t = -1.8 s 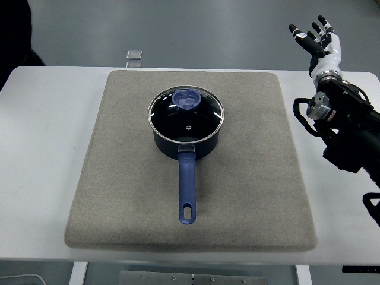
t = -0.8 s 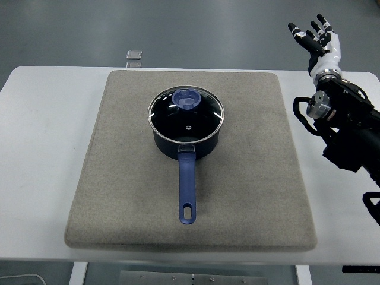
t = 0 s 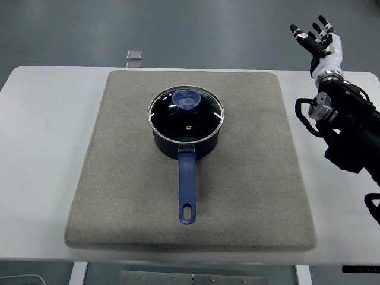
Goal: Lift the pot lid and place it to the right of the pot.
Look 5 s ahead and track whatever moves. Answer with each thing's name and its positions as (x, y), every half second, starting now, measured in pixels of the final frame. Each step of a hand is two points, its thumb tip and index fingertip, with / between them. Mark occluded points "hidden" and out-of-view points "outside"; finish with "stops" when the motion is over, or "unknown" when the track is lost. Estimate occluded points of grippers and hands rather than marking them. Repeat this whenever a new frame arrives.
white and black robot hand: (292, 26)/(321, 17) (292, 30)/(320, 20) (275, 9)/(299, 0) outside outside outside (232, 66)/(194, 25) (225, 82)/(182, 50) (216, 93)/(169, 66) (214, 104)/(163, 81) (212, 107)/(161, 87)

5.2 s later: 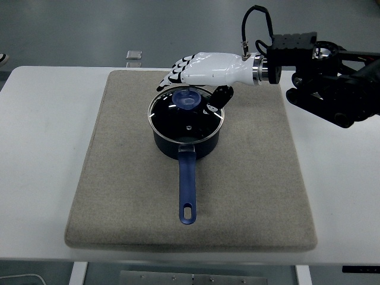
glass lid with blue knob: (186, 114) (186, 114) (186, 114) (184, 114) (180, 114) (181, 115) (182, 116) (181, 116) (181, 114) (184, 104) (191, 92)
white and black robot hand: (208, 109)/(157, 90) (205, 110)/(156, 91) (211, 103)/(161, 84) (207, 108)/(158, 92) (202, 110)/(161, 95) (202, 111)/(161, 98) (200, 112)/(162, 100) (198, 111)/(160, 100) (197, 109)/(161, 97) (199, 99)/(163, 87) (198, 88)/(169, 76)

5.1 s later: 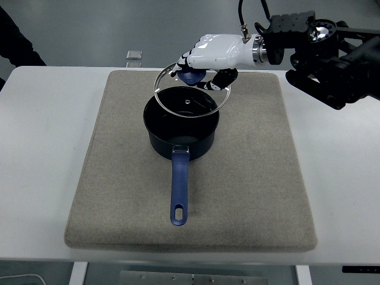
glass lid with blue knob: (192, 89) (206, 74) (222, 67) (245, 71) (266, 80) (282, 94) (279, 105) (279, 113) (275, 117) (273, 122) (271, 124)
white and black robot hand: (198, 85)/(170, 74) (212, 70)/(187, 57) (227, 64)/(204, 51) (249, 68)/(228, 55) (270, 77)/(249, 64) (286, 91)/(265, 78) (283, 101)/(262, 89) (283, 109)/(262, 98) (280, 114)/(259, 102) (279, 119)/(257, 108) (277, 122)/(255, 110)

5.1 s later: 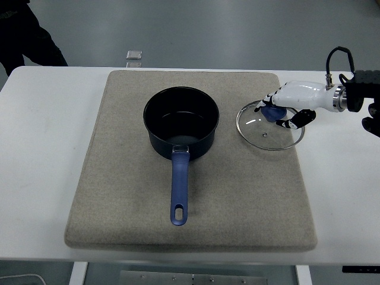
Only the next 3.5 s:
white and black robot hand: (277, 122)/(255, 110) (286, 132)/(255, 106) (286, 118)/(257, 89) (272, 74)/(254, 31) (289, 44)/(295, 1) (287, 47)/(301, 8) (287, 47)/(306, 23) (288, 51)/(309, 30)

